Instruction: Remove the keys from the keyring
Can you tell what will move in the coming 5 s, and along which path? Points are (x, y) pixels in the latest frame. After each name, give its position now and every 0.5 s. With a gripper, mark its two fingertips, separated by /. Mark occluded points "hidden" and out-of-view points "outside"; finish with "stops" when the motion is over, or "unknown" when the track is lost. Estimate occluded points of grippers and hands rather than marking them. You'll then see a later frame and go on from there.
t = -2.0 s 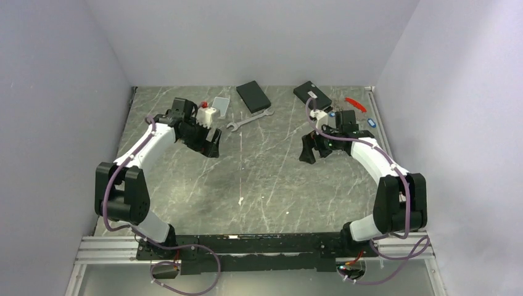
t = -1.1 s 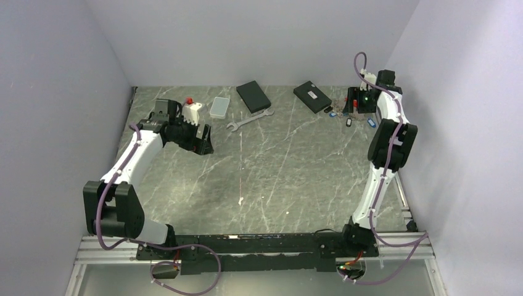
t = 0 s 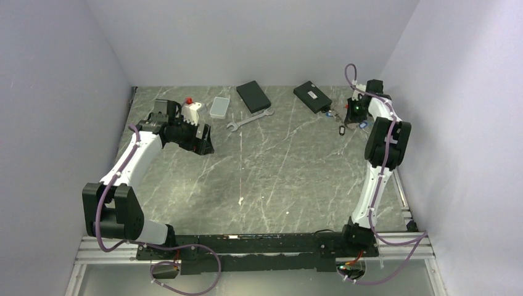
metal keyring with red handle and tagged keys: (349, 115) (311, 145) (270, 170) (269, 170) (267, 169) (264, 165) (267, 163) (268, 163) (269, 160) (270, 150) (275, 156)
robot's left gripper: (197, 143)/(213, 151) (199, 144)/(215, 151) (216, 153)/(227, 153) (237, 173)/(245, 168) (255, 170)/(259, 167) (256, 166)/(256, 166) (256, 154)/(256, 154) (259, 159)/(259, 159) (260, 160)/(260, 160) (227, 125)/(232, 133) (227, 122)/(230, 134)
robot's right gripper: (345, 123)/(346, 123) (301, 163)/(301, 162) (285, 160)/(289, 157) (288, 175)/(292, 173) (281, 175)/(285, 173) (284, 169)/(289, 167) (282, 144)/(288, 133) (270, 159)/(272, 151) (267, 160)/(267, 159) (269, 147)/(269, 147) (276, 154)/(276, 153)

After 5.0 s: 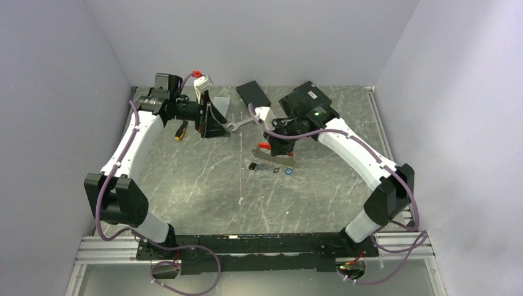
robot's left gripper: (227, 122)/(230, 133) (215, 119)/(227, 127) (214, 122)/(223, 132) (238, 142)/(237, 154) (238, 152)/(237, 158) (237, 157)/(237, 157) (240, 149)/(238, 159) (243, 156)/(240, 164) (243, 160)/(242, 162) (240, 161)/(240, 161) (238, 156)/(238, 156)
robot's right gripper: (273, 153)/(273, 152) (286, 152)/(286, 151) (276, 135)/(276, 134) (263, 148)/(263, 148) (262, 151)/(262, 150) (265, 152)/(266, 151) (265, 153)/(265, 152) (264, 151)/(265, 150) (265, 149)/(265, 149) (270, 149)/(270, 148) (271, 154)/(271, 153)

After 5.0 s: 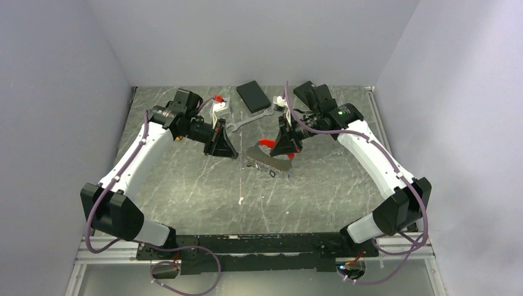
metal keyring with red handle and tagged keys: (270, 157) (269, 162) (267, 163) (265, 165) (234, 169) (240, 172) (237, 177) (236, 177) (241, 188) (237, 180) (240, 185)
robot's left gripper: (238, 156)/(238, 156) (238, 152)/(238, 152) (238, 158)/(238, 158) (238, 157)/(238, 157) (236, 158)/(236, 158) (227, 158)/(227, 158) (229, 162)/(229, 162) (233, 163)/(233, 163) (232, 169)/(232, 169) stops
robot's right gripper: (271, 153)/(271, 152) (270, 159)/(270, 158) (268, 159)/(268, 158) (265, 162)/(265, 161) (265, 166)/(263, 158) (265, 163)/(264, 155) (265, 161)/(264, 153) (264, 159)/(263, 152) (258, 154)/(256, 146) (246, 166)/(243, 159) (242, 168)/(239, 163)

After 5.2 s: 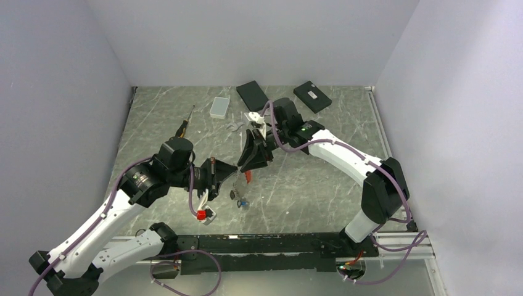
robot's right gripper: (240, 171)/(237, 165) (238, 178)/(234, 172) (238, 181)/(237, 178) (239, 183)/(237, 180) (237, 181)/(236, 181) (235, 177)/(235, 177) (237, 169)/(237, 169) (234, 166)/(234, 166) stops

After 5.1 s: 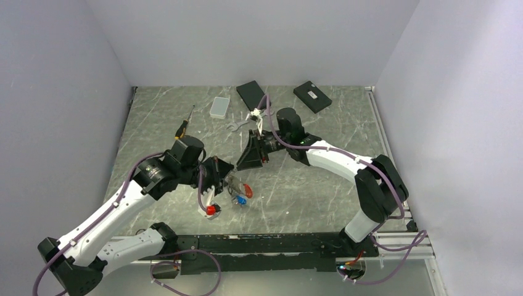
robot's right gripper: (237, 168)/(237, 164) (241, 172)/(237, 164) (239, 176)/(235, 168) (237, 176)/(235, 173) (237, 178)/(234, 172) (237, 177)/(235, 175) (235, 175)/(235, 175) (238, 170)/(238, 170) (236, 171)/(236, 171) stops

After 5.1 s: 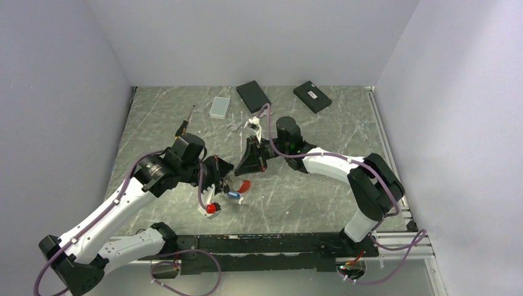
metal keyring with red handle and tagged keys: (235, 186) (236, 190) (240, 190) (246, 184) (239, 184) (244, 181) (245, 181) (247, 180) (246, 177) stops
robot's left gripper: (233, 168)/(233, 168) (236, 165)/(236, 165) (239, 164)/(239, 164) (239, 163)/(239, 163) (240, 160)/(240, 160) (240, 158)/(240, 158) (239, 157)/(239, 157) (239, 152)/(235, 155) (224, 130)/(226, 143) (229, 162)/(232, 167) (237, 154)/(240, 159)
robot's right gripper: (234, 174)/(234, 174) (235, 178)/(235, 178) (237, 178)/(236, 177) (246, 173)/(242, 162) (246, 166)/(244, 156) (240, 161)/(239, 154) (237, 163)/(237, 161) (238, 161)/(238, 161) (241, 152)/(241, 152) stops

